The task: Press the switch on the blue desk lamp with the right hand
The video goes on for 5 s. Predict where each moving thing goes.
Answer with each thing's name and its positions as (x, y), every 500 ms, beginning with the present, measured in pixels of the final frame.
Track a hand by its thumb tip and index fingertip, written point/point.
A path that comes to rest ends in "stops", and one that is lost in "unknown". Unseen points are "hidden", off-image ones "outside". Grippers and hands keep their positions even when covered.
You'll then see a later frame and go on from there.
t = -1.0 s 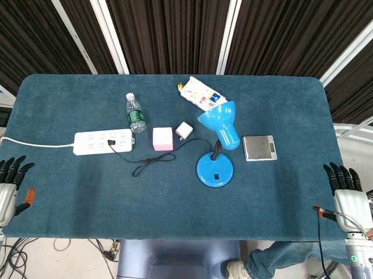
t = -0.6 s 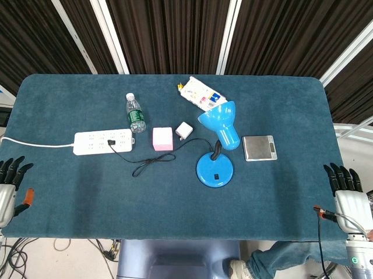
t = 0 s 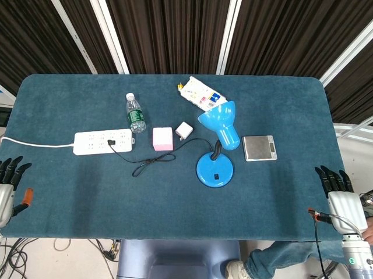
left robot hand: (29, 189)/(31, 164) (28, 189)/(29, 164) (26, 188)/(26, 163) (24, 190)/(23, 165) (22, 190)/(22, 166) stops
right robot hand: (309, 209)/(316, 168) (281, 206)/(278, 172) (247, 196)/(237, 170) (227, 198)/(217, 175) (225, 198)/(215, 176) (225, 198)/(215, 176) (226, 199)/(216, 177) (227, 199)/(216, 177) (239, 196)/(231, 172) (278, 205)/(275, 170) (297, 210)/(298, 172)

